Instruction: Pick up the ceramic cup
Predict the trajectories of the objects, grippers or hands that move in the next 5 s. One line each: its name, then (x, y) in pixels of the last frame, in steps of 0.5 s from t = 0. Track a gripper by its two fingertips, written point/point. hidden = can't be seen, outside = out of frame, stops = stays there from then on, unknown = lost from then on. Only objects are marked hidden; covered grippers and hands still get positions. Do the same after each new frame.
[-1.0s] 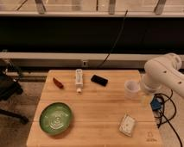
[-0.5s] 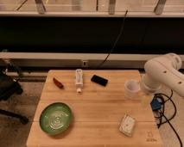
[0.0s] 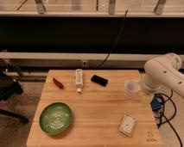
robot's right gripper: (143, 107)/(138, 86) (143, 107)/(138, 86) (139, 103)/(133, 83) (136, 103)/(130, 84) (135, 105)/(129, 87) (136, 106)/(129, 88) (135, 107)/(128, 89) (135, 108)/(128, 90) (136, 108)/(128, 91) (135, 107)/(128, 93) (133, 104)/(130, 97)

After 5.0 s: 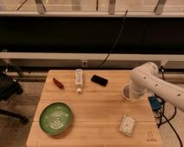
white cup: (129, 92) (127, 92) (125, 93) (124, 94) (124, 95) (124, 96) (124, 97) (124, 98) (123, 98) stops
robot's right gripper: (133, 104)/(130, 97) (129, 100)/(129, 99) (128, 100)/(127, 99) (128, 100)/(127, 99) (128, 100)/(127, 99) (128, 100)/(127, 99) (127, 100)/(127, 99) stops

